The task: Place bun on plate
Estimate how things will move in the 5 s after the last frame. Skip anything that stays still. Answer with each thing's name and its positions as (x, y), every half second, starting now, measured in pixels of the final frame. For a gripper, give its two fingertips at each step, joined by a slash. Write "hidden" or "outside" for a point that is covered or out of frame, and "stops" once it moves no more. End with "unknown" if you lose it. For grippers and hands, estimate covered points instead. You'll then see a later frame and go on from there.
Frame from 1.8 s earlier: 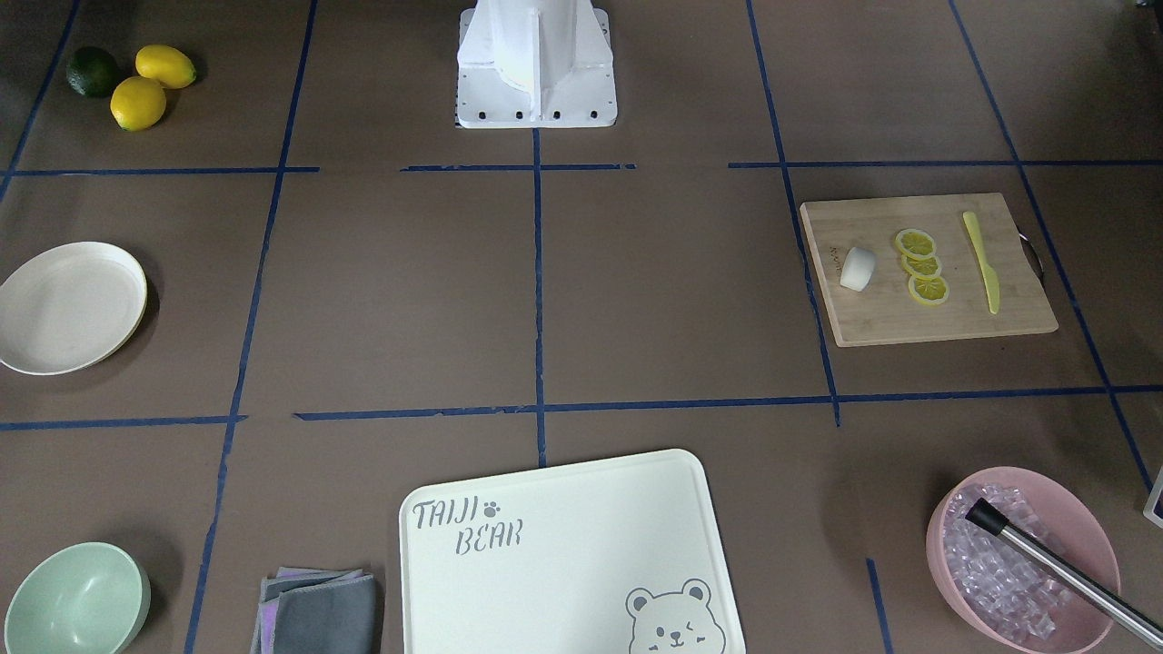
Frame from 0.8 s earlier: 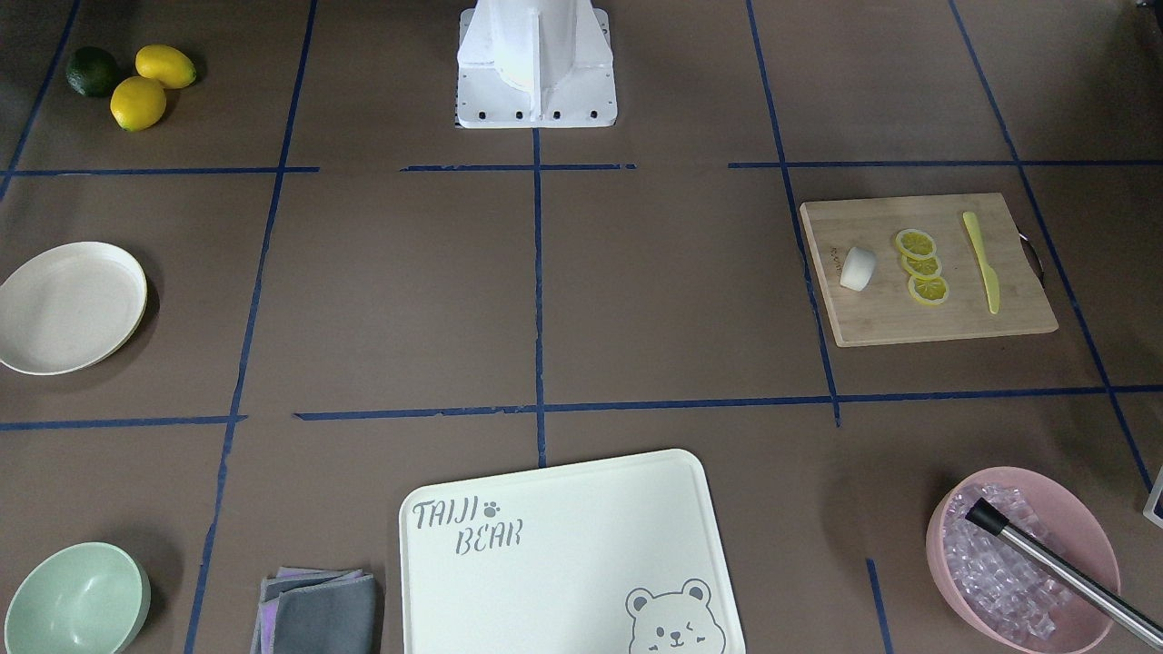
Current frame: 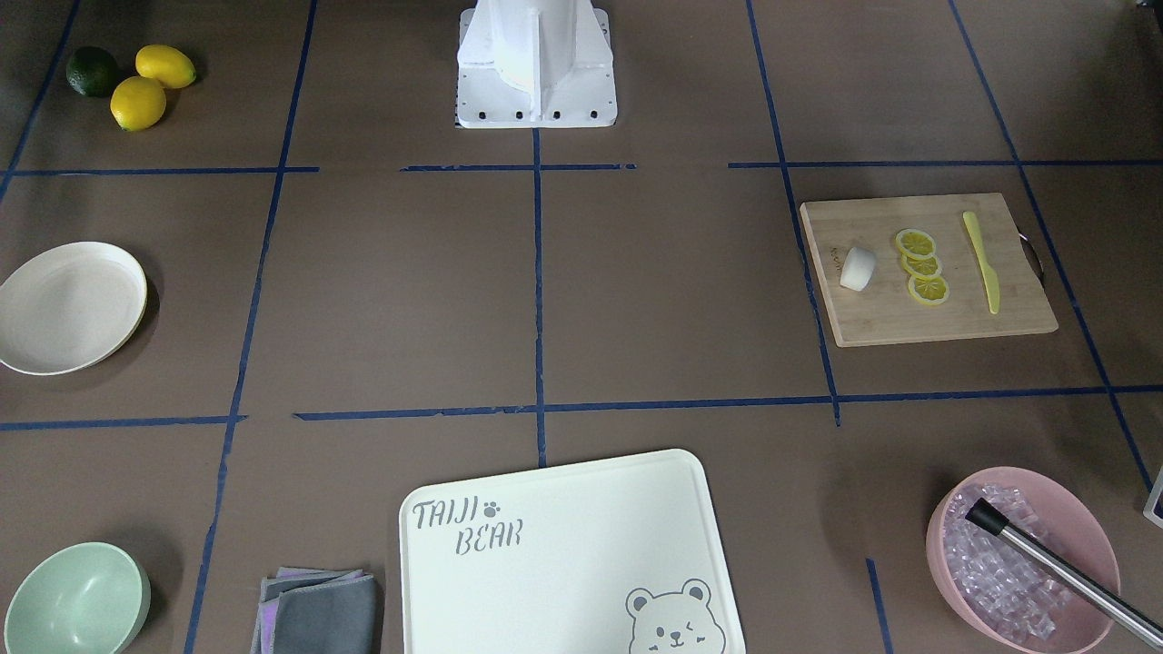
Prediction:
round cream plate: (69, 307) (69, 307) (69, 307) (69, 307) (69, 307) (69, 307) (78, 311) (97, 320) (193, 314) (348, 298) (490, 284)
robot's right gripper: outside outside (7, 285)/outside (26, 296)/outside (36, 315)/outside (32, 318)/outside (26, 319)/outside (20, 317)/(16, 316) (76, 305)/(73, 306) (276, 293)/(274, 293) (427, 280)/(424, 280)

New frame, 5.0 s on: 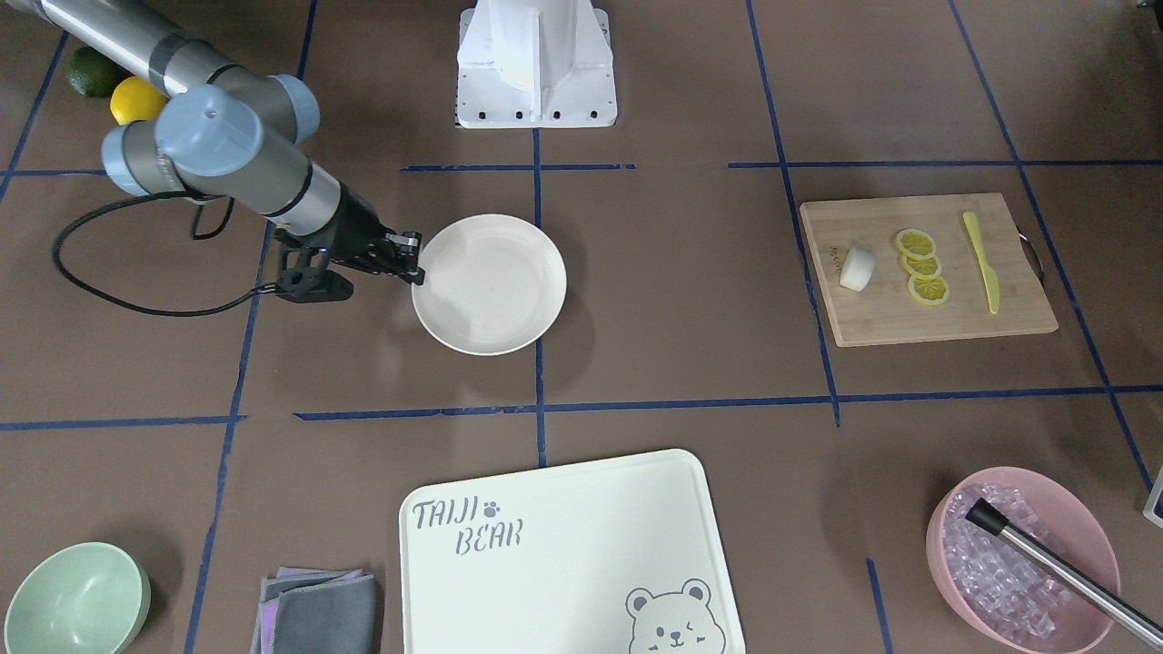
round cream plate: (489, 283) (505, 285) (522, 287) (534, 289) stops
small white bun: (858, 267) (858, 267) (858, 267) (858, 267) (858, 267) (858, 267) (856, 268) (853, 268) (808, 267) (729, 263) (651, 259)
robot's left gripper: outside outside outside (1147, 219)/(1074, 199) (960, 259)/(898, 235) (903, 276)/(844, 254) (888, 278)/(832, 258) (872, 284)/(829, 268) (845, 282)/(831, 277) (765, 278)/(758, 276) (623, 268)/(616, 267)
robot's right gripper: (419, 279)/(417, 279) (466, 283)/(463, 283) (473, 280)/(465, 280) (419, 268)/(367, 264) (252, 266)/(193, 267) (228, 264)/(169, 266) stops

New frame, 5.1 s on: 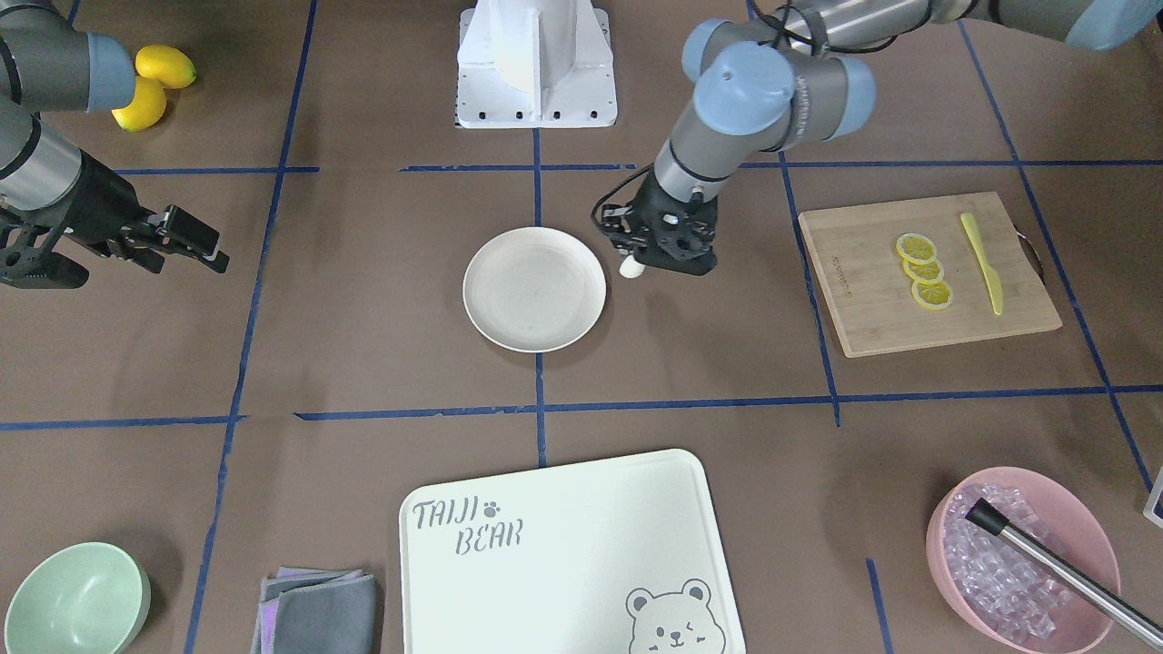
small white bun: (636, 258) (602, 267) (567, 275) (540, 282) stops
robot's left gripper: (599, 273)/(591, 272) (541, 292)/(533, 292) (539, 296)/(525, 295) (550, 293)/(510, 292) (560, 288)/(499, 284) (579, 285)/(515, 280) (731, 271)/(664, 258) (971, 274)/(902, 250) outside/(1121, 247) outside outside
robot's right gripper: (218, 266)/(160, 267) (192, 274)/(133, 272) (188, 275)/(129, 272) (188, 273)/(129, 271) (187, 275)/(129, 272) (183, 276)/(125, 273) (78, 278)/(15, 277) outside outside outside outside

